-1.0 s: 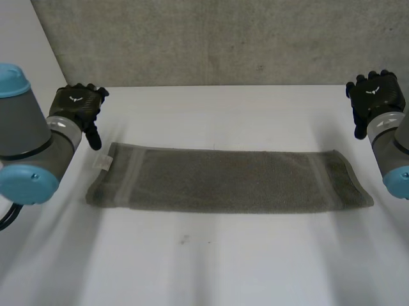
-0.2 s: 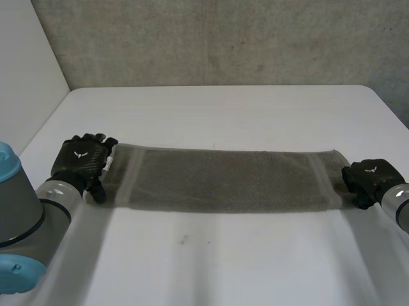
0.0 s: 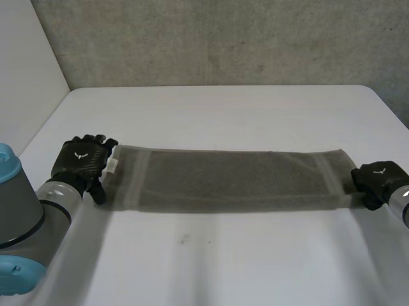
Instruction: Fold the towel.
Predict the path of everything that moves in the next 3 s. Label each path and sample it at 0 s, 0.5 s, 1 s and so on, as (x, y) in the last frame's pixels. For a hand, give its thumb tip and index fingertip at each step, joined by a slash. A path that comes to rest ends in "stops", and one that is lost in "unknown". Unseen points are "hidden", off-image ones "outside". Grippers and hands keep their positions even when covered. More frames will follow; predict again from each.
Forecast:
gray towel: (234, 179) (263, 187) (224, 188) (224, 189) (216, 191) (208, 193) (202, 194)
left robot hand: (102, 202)/(117, 143) (102, 203)/(118, 143) (104, 200)/(118, 140) (141, 196)/(160, 131) (149, 192)/(166, 126) (158, 189)/(172, 121) (164, 185)/(176, 117)
right robot hand: (365, 201)/(357, 187) (380, 140)/(373, 124) (158, 207)/(151, 195) (273, 210)/(251, 156) (254, 204)/(234, 148) (235, 197)/(217, 139) (220, 191)/(203, 132)

